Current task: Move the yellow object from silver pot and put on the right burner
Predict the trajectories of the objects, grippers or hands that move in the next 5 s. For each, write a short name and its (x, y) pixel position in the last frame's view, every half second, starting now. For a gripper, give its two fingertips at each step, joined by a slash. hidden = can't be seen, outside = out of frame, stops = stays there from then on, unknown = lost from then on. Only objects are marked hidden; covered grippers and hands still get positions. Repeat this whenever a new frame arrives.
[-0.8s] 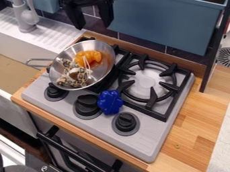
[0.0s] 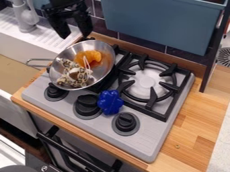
yellow toy croissant: (87, 58) (89, 59) (90, 60) (91, 62) (92, 61) (92, 60) (91, 58) (88, 59) (81, 47) (96, 39) (118, 49)
leopard-print plush toy: (74, 74) (74, 74) (75, 74) (75, 73) (74, 72) (73, 69) (73, 68) (70, 71) (71, 68) stops
black robot gripper: (64, 38)/(86, 36) (68, 46)/(90, 45) (71, 54)/(94, 54) (74, 62)/(99, 64) (77, 61)/(99, 66) (78, 60)/(97, 68) (77, 60)/(93, 70) (73, 60)/(90, 68) (67, 51)/(84, 53) (81, 45)/(101, 43) (103, 55)/(124, 53)

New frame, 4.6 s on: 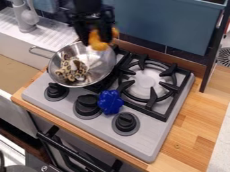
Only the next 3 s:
yellow toy croissant: (102, 38) (122, 52) (142, 65) (148, 75) stops
black robot gripper: (86, 45)/(107, 42) (107, 58)/(128, 56) (127, 70)/(149, 69) (131, 76)/(160, 77) (122, 72)/(151, 74) (103, 59)/(130, 61) (92, 52)/(117, 54)

